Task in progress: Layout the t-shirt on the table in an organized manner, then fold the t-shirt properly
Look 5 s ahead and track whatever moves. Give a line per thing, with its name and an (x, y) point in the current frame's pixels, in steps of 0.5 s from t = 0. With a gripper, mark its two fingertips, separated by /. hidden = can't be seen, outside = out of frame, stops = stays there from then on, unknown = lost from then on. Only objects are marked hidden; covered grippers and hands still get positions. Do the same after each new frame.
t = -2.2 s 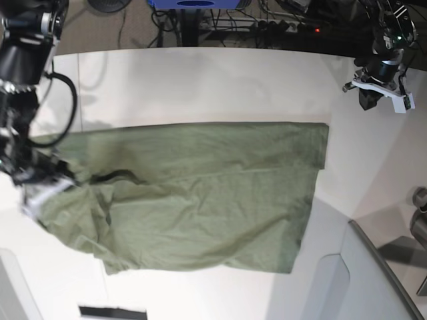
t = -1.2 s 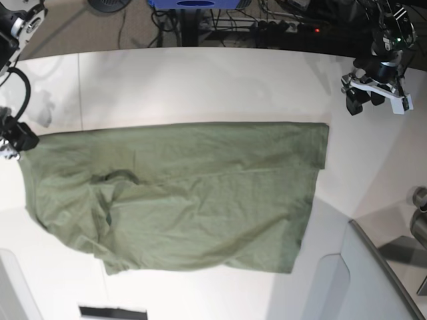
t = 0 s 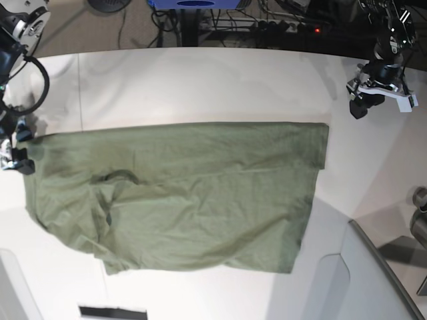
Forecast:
green t-shirt: (179, 194) (179, 194) (179, 194) (179, 194) (179, 191) (181, 173) (182, 158) (184, 146) (187, 139) stops
robot's left gripper: (373, 105)/(358, 117) (372, 107)/(356, 118) (347, 118)/(332, 130) (326, 134)/(313, 146) (317, 138)/(316, 139) (327, 119)/(326, 120) (327, 97)/(326, 98) (334, 94)/(333, 95) (340, 89)/(339, 89) (340, 89)/(339, 89) (377, 81)/(357, 96)
robot's right gripper: (31, 170)/(29, 143) (35, 149)/(34, 146) (36, 146)/(36, 145) (36, 144)/(36, 143) (37, 144)/(37, 144) (28, 132)/(28, 131) (29, 104)/(28, 104) (38, 85)/(37, 84) (42, 81)/(42, 81) (43, 79)/(42, 78) (24, 90)/(21, 66)

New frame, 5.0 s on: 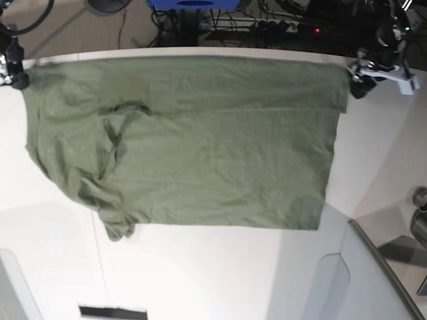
green t-shirt: (187, 139) (187, 139) (187, 139) (187, 139) (187, 139) (186, 140) (186, 141) (189, 141) (194, 140) stops
robot's left gripper: (377, 81)/(357, 96) (375, 118)/(352, 125) (332, 145)/(331, 145) (334, 136)/(333, 136) (334, 136)/(333, 136) (334, 136)/(333, 136) (332, 130)/(332, 130) (319, 123)/(318, 123) (319, 125)/(319, 125) (319, 121)/(319, 121) (319, 120)/(319, 120)
robot's right gripper: (24, 90)/(21, 66) (27, 184)/(6, 171) (45, 179)/(19, 175) (43, 177)/(26, 174) (48, 168)/(34, 165) (39, 177)/(38, 177) (37, 172)/(37, 172) (52, 151)/(51, 151) (76, 115)/(59, 115) (57, 187)/(35, 185) (91, 176)/(69, 177)

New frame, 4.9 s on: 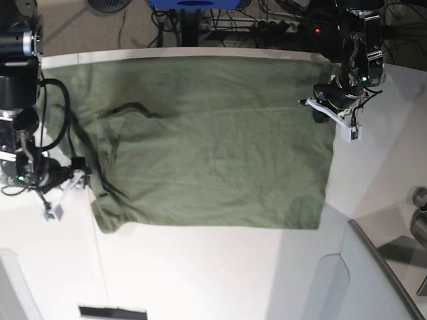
robot's left gripper: (319, 120)/(318, 120) (319, 121)/(318, 121) (319, 120)/(319, 120) (319, 120)/(319, 120) (320, 120)/(319, 120) (320, 120)/(320, 120) (320, 120)/(320, 120) (320, 121)/(320, 121) (329, 139)/(329, 139) (331, 169)/(329, 170) (342, 181)/(320, 192)
robot's right gripper: (88, 181)/(67, 181) (103, 160)/(87, 162) (91, 187)/(74, 188) (89, 176)/(73, 176) (101, 169)/(87, 169) (93, 177)/(80, 177) (88, 171)/(87, 171) (86, 189)/(84, 189) (83, 210)/(81, 210) stops

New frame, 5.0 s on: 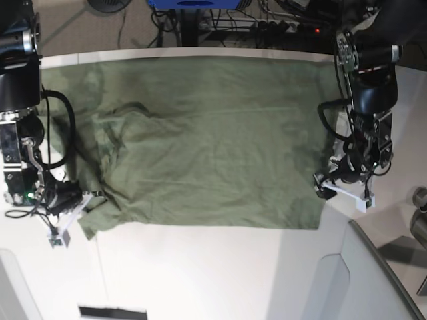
green t-shirt: (194, 140) (195, 139) (193, 130) (192, 127) (191, 127) (191, 127) (191, 127) (191, 133) (192, 141) (191, 144) (189, 143)
robot's left gripper: (342, 181)/(320, 192) (323, 180)/(322, 180) (327, 161)/(327, 161) (337, 133)/(316, 135) (363, 164)/(348, 172) (340, 174)/(325, 182) (334, 176)/(333, 177) (336, 200)/(335, 201) (342, 234)/(341, 234) (345, 243)/(344, 243) (342, 222)/(341, 223)
robot's right gripper: (83, 207)/(82, 207) (84, 207)/(82, 207) (84, 207)/(83, 207) (85, 207)/(83, 207) (85, 206)/(83, 207) (84, 206)/(83, 206) (83, 206)/(82, 206) (76, 221)/(74, 221) (62, 230)/(61, 230) (51, 228)/(50, 228) (51, 218)/(50, 218)

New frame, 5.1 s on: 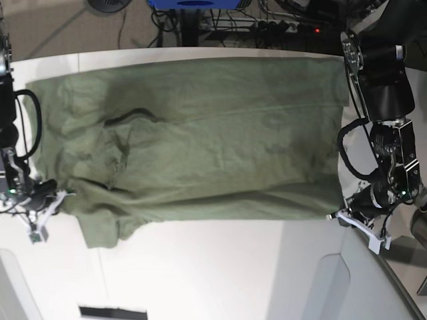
green t-shirt: (188, 143) (194, 142) (189, 140) (184, 135) (180, 130) (181, 124) (181, 122) (181, 119) stops
robot's left gripper: (343, 222)/(342, 222) (366, 230)/(365, 230) (361, 208)/(360, 209) (350, 173)/(349, 173) (351, 155)/(350, 155) (352, 148)/(351, 148) (357, 148)/(356, 148) (363, 149)/(362, 149) (365, 143)/(364, 143) (351, 122)/(350, 122) (349, 126)/(348, 126)
robot's right gripper: (59, 213)/(58, 214) (71, 224)/(70, 224) (66, 230)/(64, 231) (72, 216)/(70, 217) (63, 196)/(62, 196) (61, 180)/(60, 180) (56, 176)/(55, 177) (57, 180)/(56, 180) (54, 174)/(53, 174) (47, 161)/(46, 161) (52, 155)/(51, 155)

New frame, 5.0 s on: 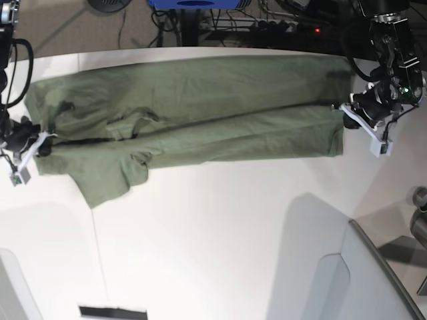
robot's left gripper: (349, 126)/(348, 126) (332, 114)/(331, 114) (334, 113)/(333, 113) (337, 112)/(333, 112) (370, 111)/(341, 114) (387, 101)/(359, 107) (387, 102)/(358, 108) (383, 105)/(356, 113) (366, 112)/(338, 116) stops
robot's right gripper: (52, 155)/(51, 155) (52, 155)/(51, 155) (52, 154)/(51, 154) (43, 170)/(25, 172) (88, 196)/(71, 201) (112, 191)/(97, 193) (105, 193)/(104, 193) (102, 160)/(102, 160) (102, 114)/(102, 114) (102, 101)/(98, 104) (60, 143)/(57, 144)

